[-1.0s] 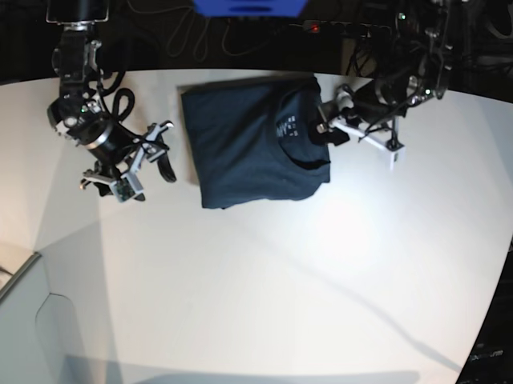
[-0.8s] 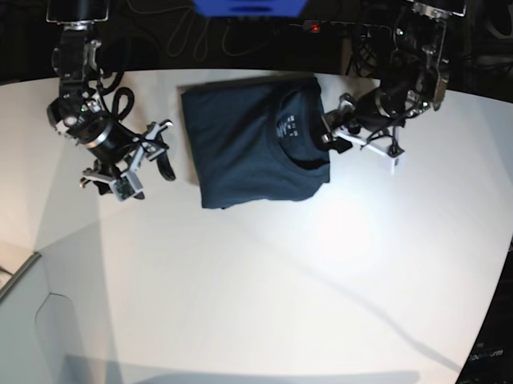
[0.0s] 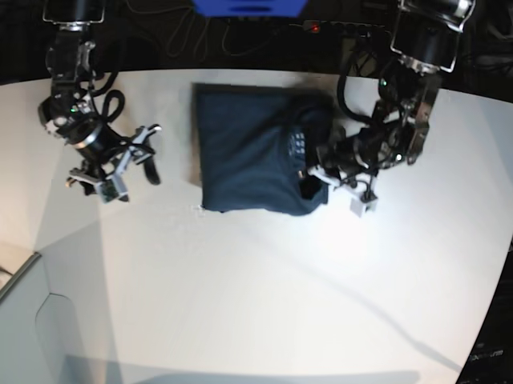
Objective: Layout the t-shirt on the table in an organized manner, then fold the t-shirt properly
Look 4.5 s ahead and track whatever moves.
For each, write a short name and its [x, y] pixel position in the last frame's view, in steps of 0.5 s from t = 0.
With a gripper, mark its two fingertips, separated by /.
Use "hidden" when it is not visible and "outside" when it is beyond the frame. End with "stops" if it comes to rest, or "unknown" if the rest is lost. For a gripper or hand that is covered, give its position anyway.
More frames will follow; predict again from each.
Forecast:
dark blue t-shirt: [263, 150] [227, 162] [181, 161] [174, 165] stops
robot's left gripper: [318, 171]/[314, 172] [245, 233]/[242, 231] [193, 221]/[192, 217] [174, 227]/[169, 208] [178, 281]/[164, 264] [378, 252]/[359, 248] [454, 198]/[435, 199] [472, 148]/[454, 150] [418, 36]/[418, 36] [386, 6]/[386, 6]
robot's right gripper: [158, 182]/[131, 197] [85, 181]/[58, 186] [64, 159]/[36, 161] [69, 149]/[41, 150] [69, 168]/[40, 169] [117, 169]/[98, 172] [128, 150]/[121, 151] [122, 148]/[115, 149] [104, 76]/[97, 77] [124, 19]/[123, 19]

